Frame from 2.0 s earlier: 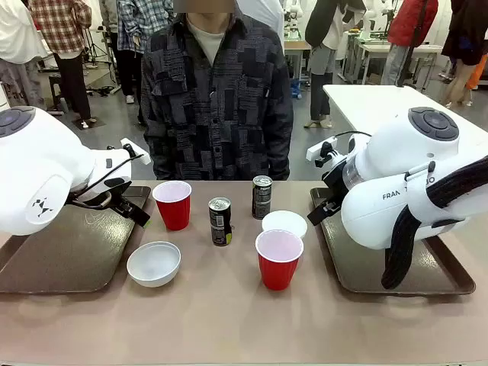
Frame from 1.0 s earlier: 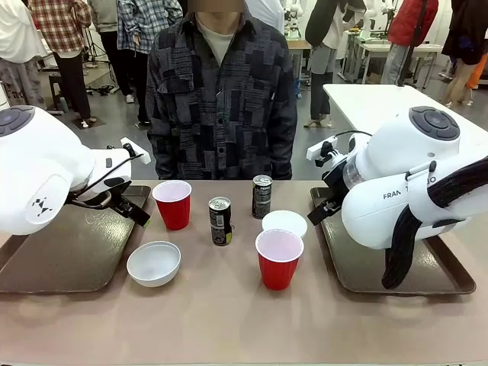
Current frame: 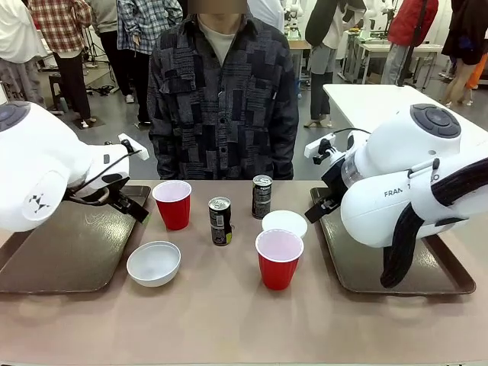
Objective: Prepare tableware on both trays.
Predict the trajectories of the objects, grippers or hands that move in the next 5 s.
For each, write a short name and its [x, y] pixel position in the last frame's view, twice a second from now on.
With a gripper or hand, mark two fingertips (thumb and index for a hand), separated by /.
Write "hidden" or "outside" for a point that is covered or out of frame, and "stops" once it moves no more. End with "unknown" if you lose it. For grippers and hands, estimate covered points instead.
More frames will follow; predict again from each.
hand on the left: outside outside outside outside outside outside outside outside [182, 187]/[174, 192] [206, 201]/[195, 207] [229, 216]/[215, 223]
robot's left gripper: [145, 222]/[120, 206] [107, 219]/[85, 201] [90, 228]/[68, 209] [88, 233]/[70, 215] [32, 217]/[29, 217] [15, 198]/[16, 211] [33, 190]/[34, 205] stops
robot's right gripper: [335, 202]/[310, 219] [375, 199]/[347, 213] [411, 210]/[380, 224] [417, 212]/[386, 224] [460, 219]/[441, 212] [469, 229]/[457, 212] [475, 229]/[465, 209] stops

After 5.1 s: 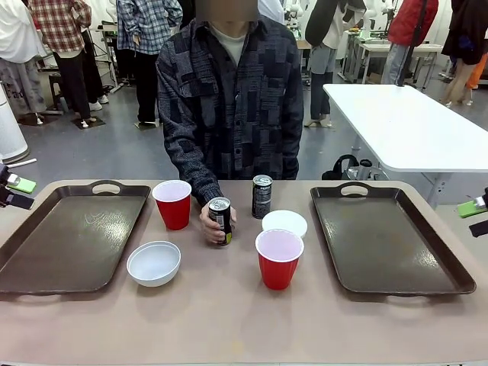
black soda can: [220, 222] [220, 168] [213, 84] [194, 98] [145, 147] [95, 197] stops
white bowl: [284, 227] [284, 227] [284, 227] [284, 227] [284, 227] [284, 227] [284, 227] [284, 227] [286, 226] [287, 221] [307, 208]
hand on the left: [234, 219]/[219, 226] [233, 159]/[220, 181] [229, 85]/[222, 95] [209, 99]/[204, 98] [160, 149]/[144, 151] [111, 199]/[84, 203] [79, 162]/[75, 158] outside outside outside outside
robot's right gripper: [470, 232]/[457, 213] [390, 240]/[359, 231] [348, 227]/[312, 226] [348, 224]/[312, 223] [331, 220]/[296, 218] [320, 225]/[289, 225] [315, 228]/[295, 228] [309, 229]/[306, 229] [308, 227]/[306, 227] [307, 225]/[306, 225] [322, 206]/[320, 206]

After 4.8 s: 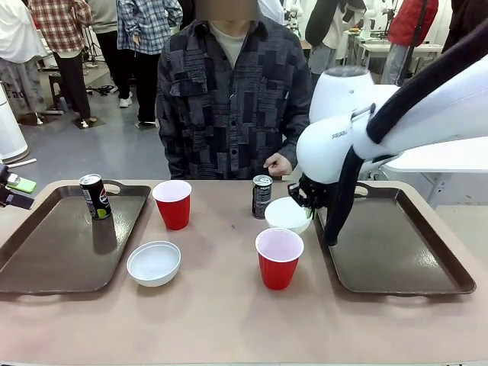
black soda can: [262, 197] [262, 197] [262, 196] [304, 180] [338, 186] [366, 198] [384, 206] stops
white bowl: [288, 216] [335, 196] [382, 195] [389, 196] [394, 206] [400, 218] [392, 225] [385, 237] [381, 244] stops
hand on the right: [265, 165]/[271, 172] [252, 188]/[264, 194] [251, 195]/[261, 200] [291, 180]/[305, 181] [326, 171]/[338, 171] [358, 166]/[366, 164] [350, 175]/[355, 172] outside outside outside outside
robot's right gripper: [311, 217]/[310, 216] [351, 196]/[349, 196] [414, 198]/[412, 198] [414, 200]/[412, 200] [427, 219]/[425, 219] [450, 225]/[448, 225] [416, 227]/[414, 227] [402, 242]/[401, 242] [408, 248]/[398, 247] [420, 241]/[390, 237] [424, 230]/[392, 226]

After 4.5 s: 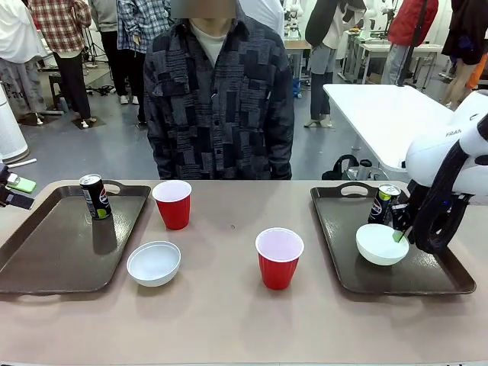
red plastic cup: [173, 204] [173, 204] [173, 204] [173, 204] [173, 204] [173, 204] [202, 136] [222, 83] [227, 66] [227, 72] [213, 123]
hand on the left: outside outside outside [188, 174]/[181, 179] [183, 178]/[152, 190] [191, 197]/[159, 215] [222, 141]/[198, 159] [244, 95]/[227, 110] [248, 75]/[236, 87] [249, 83]/[238, 93] [225, 132]/[213, 139]
robot's left gripper: [35, 192]/[35, 207] [35, 192]/[35, 207] [35, 192]/[35, 207] [35, 192]/[35, 207] [35, 192]/[35, 207] [35, 192]/[35, 207] [35, 192]/[35, 207] [51, 175]/[33, 184] [75, 191]/[42, 188] [127, 201]/[93, 194] [139, 215]/[106, 207]
robot's right gripper: [420, 241]/[390, 237] [424, 230]/[392, 226] [434, 226]/[391, 219] [441, 222]/[395, 216] [442, 222]/[396, 216] [442, 222]/[396, 216] [442, 222]/[396, 216] [475, 209]/[433, 183] outside/[482, 146] outside outside

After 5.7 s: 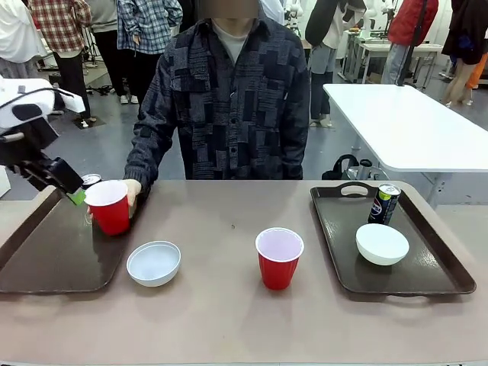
red plastic cup: [279, 258] [279, 258] [279, 258] [279, 258] [279, 258] [279, 258] [279, 258] [279, 258] [279, 258] [268, 240] [240, 161]
white bowl: [154, 264] [154, 264] [154, 264] [154, 264] [154, 264] [154, 264] [155, 263] [156, 262] [152, 249] [104, 221] [64, 214]
hand on the left: [130, 204]/[90, 212] [155, 181]/[139, 180] outside outside outside outside outside outside outside outside outside
hand on the right: outside outside outside outside outside outside outside [274, 177]/[281, 181] [267, 233]/[305, 248] [256, 230]/[289, 251] [245, 152]/[245, 174]
robot's left gripper: [83, 203]/[51, 190] [76, 202]/[42, 189] [115, 221]/[80, 210] [147, 248]/[114, 238] [148, 244]/[114, 233] [137, 262]/[121, 258] [140, 260]/[135, 259] [139, 260]/[136, 259] [138, 247]/[137, 247] [79, 218]/[78, 218] [34, 218]/[33, 218]

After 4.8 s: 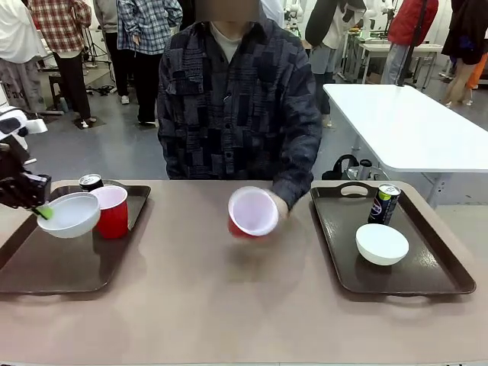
red plastic cup: [252, 213] [221, 82] [261, 131] [321, 179] [350, 201] stops
white bowl: [69, 215] [56, 212] [55, 230] [55, 242] [58, 242] stops
hand on the right: [246, 200]/[271, 226] [243, 79]/[204, 98] [270, 126]/[263, 142] [310, 173]/[331, 183] [330, 195]/[361, 201] outside outside outside outside outside outside
robot's left gripper: [48, 218]/[47, 218] [34, 215]/[32, 215] [35, 224]/[33, 224] [34, 249]/[32, 249] [53, 243]/[24, 241] [53, 241]/[20, 239] [46, 226]/[5, 224] [35, 221]/outside [21, 213]/outside [18, 211]/outside [18, 212]/outside

